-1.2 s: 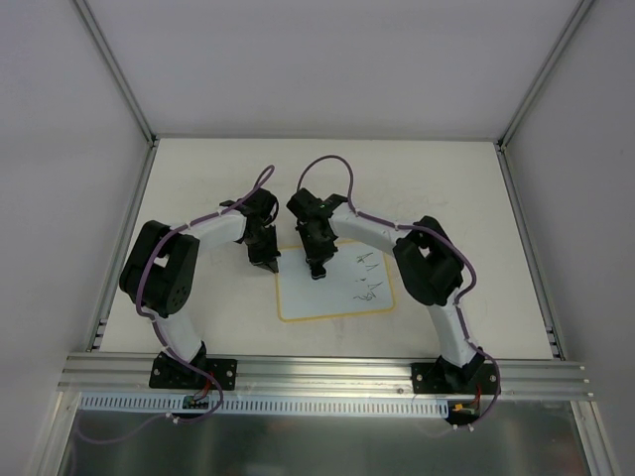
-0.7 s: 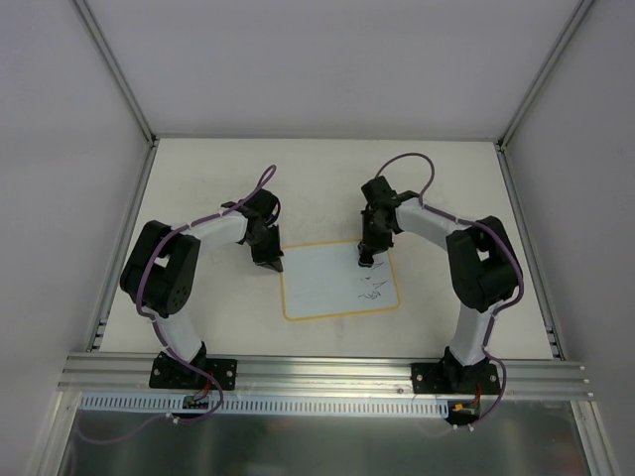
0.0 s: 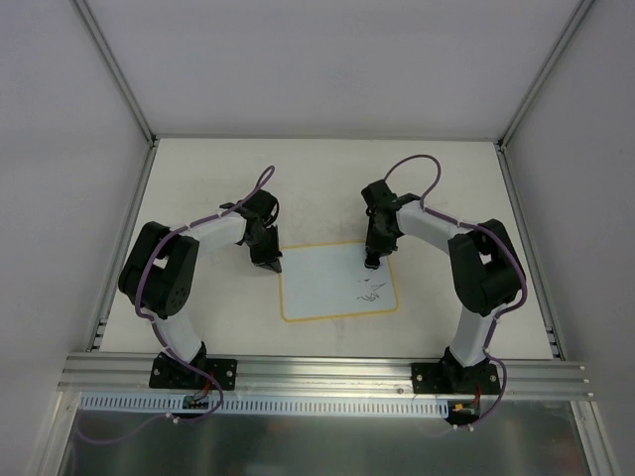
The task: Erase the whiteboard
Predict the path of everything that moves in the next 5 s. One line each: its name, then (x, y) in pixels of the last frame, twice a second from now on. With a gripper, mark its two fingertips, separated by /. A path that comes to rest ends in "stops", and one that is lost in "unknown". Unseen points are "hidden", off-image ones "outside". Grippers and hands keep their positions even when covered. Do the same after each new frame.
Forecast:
small black eraser: (373, 257) (351, 269) (367, 274) (374, 270) (351, 263) (350, 266) (374, 271) (363, 276) (340, 279) (366, 276) (378, 272)
robot's left gripper: (278, 270)/(279, 269) (274, 273)/(275, 272) (277, 272)/(277, 272) (268, 278)/(279, 276) (270, 281)/(271, 281) (273, 277)/(274, 277) (275, 275)/(276, 274) (273, 273)/(274, 273) (274, 273)/(274, 273) (274, 271)/(275, 270) (265, 284)/(275, 281)
robot's right gripper: (371, 255)/(376, 256) (333, 269)/(338, 268) (379, 272)/(384, 273) (378, 270)/(383, 271) (349, 253)/(354, 253) (334, 268)/(339, 268) (388, 267)/(393, 268) (349, 278)/(354, 278) (341, 275)/(346, 275) (381, 273)/(386, 274) (377, 268)/(382, 269)

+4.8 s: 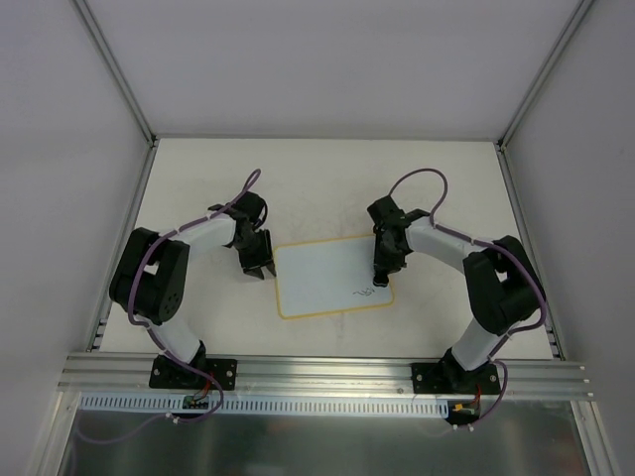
yellow-framed whiteboard: (332, 277) (328, 275) (328, 270) (328, 267) stops
small black eraser: (381, 275) (373, 268) (341, 281) (352, 278) (380, 278) (326, 275) (367, 268) (411, 277) (421, 271) stops
robot's left gripper: (265, 276)/(275, 273) (273, 289)/(277, 288) (272, 280)/(273, 279) (271, 276)/(272, 276) (271, 275)/(272, 275) (270, 275)/(271, 274) (270, 274)/(271, 274) (270, 273)/(271, 273) (259, 270)/(274, 266) (248, 243)/(281, 235) (202, 188)/(241, 182)
robot's right gripper: (380, 271)/(385, 272) (371, 265)/(376, 266) (339, 278)/(344, 276) (351, 274)/(356, 274) (378, 273)/(383, 274) (323, 271)/(327, 270) (359, 263)/(364, 263) (410, 272)/(415, 273) (415, 264)/(424, 266) (414, 247)/(447, 255) (456, 198)/(497, 208)

